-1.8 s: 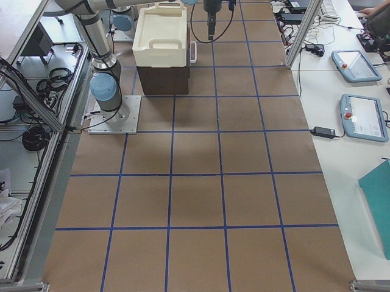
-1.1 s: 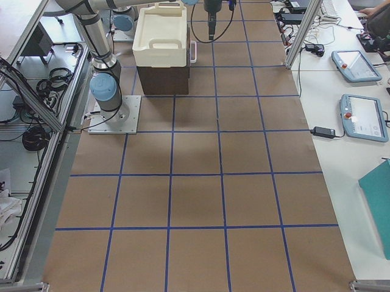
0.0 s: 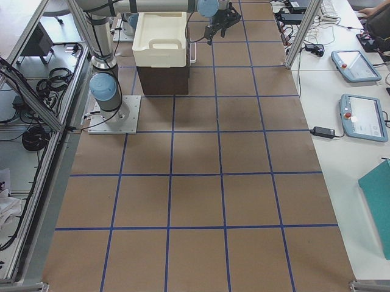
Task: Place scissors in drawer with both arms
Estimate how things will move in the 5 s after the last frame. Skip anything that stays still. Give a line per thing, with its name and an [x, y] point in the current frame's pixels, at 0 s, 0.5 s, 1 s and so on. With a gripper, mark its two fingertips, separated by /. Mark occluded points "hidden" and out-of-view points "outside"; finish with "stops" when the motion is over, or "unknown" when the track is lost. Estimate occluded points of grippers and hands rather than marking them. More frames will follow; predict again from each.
robot's left gripper: outside outside [219, 4]/[208, 3] [220, 10]/[210, 8] [220, 11]/[210, 10] stops
robot's right gripper: [222, 38]/[210, 45] [220, 43]/[205, 45] [216, 48]/[202, 48] [213, 51]/[199, 49] [211, 51]/[197, 49] [208, 52]/[194, 50] [206, 54]/[193, 51] stops

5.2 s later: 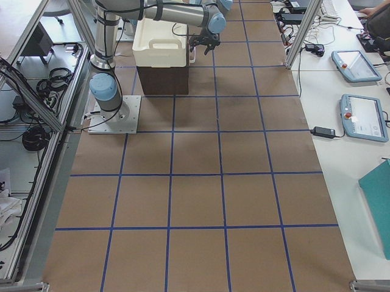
robot's left gripper: [218, 12]/[212, 11] [217, 12]/[214, 11] [219, 8]/[215, 8] outside outside outside outside outside stops

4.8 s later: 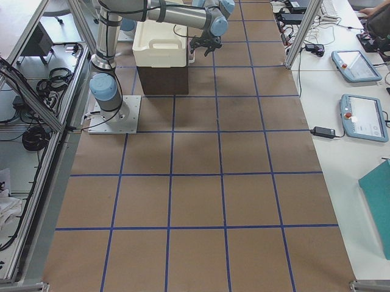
wooden drawer with white handle: [173, 55] [173, 55] [173, 55] [174, 55] [178, 56] [182, 56] [186, 56] [190, 56] [193, 56] [196, 56] [198, 56]
robot's right gripper: [204, 56]/[191, 53] [204, 57]/[191, 54] [204, 57]/[191, 55] [203, 58]/[191, 56] [207, 58]/[195, 56] [212, 58]/[200, 58] [218, 58]/[205, 59] [222, 56]/[209, 58] [224, 55]/[212, 57] [227, 55]/[215, 58] [229, 55]/[217, 58]

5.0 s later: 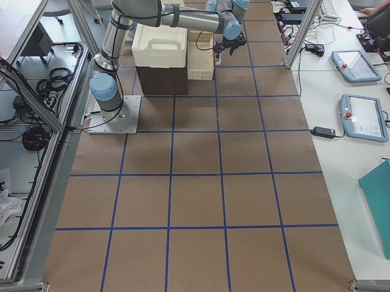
robot's right gripper: [230, 55]/[217, 58] [232, 59]/[220, 62] [234, 59]/[222, 62] [236, 58]/[223, 61] [237, 57]/[225, 60] [238, 57]/[226, 61] [239, 58]/[227, 61] [236, 54]/[224, 58] [233, 56]/[221, 59] stops

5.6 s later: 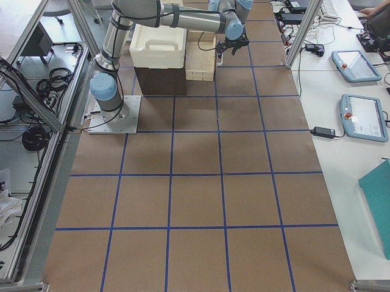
orange-handled scissors: hidden hidden hidden hidden hidden hidden hidden hidden [204, 41] [202, 45] [200, 49]
robot's left gripper: outside outside outside outside outside outside [211, 17]/[206, 17] [208, 34]/[202, 34] [206, 42]/[201, 42] [204, 47]/[199, 46] [202, 50]/[197, 49]
robot's right gripper: [232, 55]/[219, 58] [230, 54]/[217, 57] [229, 55]/[217, 57] [228, 56]/[218, 57] [229, 52]/[219, 55] [235, 51]/[226, 56] [239, 50]/[234, 60] [237, 50]/[237, 61] [233, 48]/[235, 60] [230, 39]/[232, 52] [229, 38]/[231, 51]

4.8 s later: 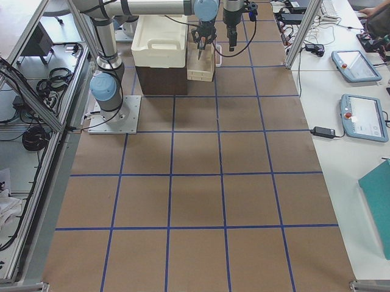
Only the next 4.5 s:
orange-handled scissors: [200, 47] [199, 50] [198, 52] [198, 54] stops
robot's left gripper: [203, 49]/[198, 48] [201, 52]/[196, 51] [203, 52]/[191, 50] [209, 43]/[195, 45] [224, 22]/[215, 31] outside/[224, 7] outside outside outside outside
robot's right gripper: [230, 38]/[231, 51] [228, 39]/[230, 51] [225, 42]/[227, 54] [225, 42]/[227, 54] [225, 42]/[226, 55] [224, 43]/[226, 55] [224, 43]/[226, 55] [224, 43]/[225, 55] [222, 43]/[224, 55] [219, 43]/[221, 55]

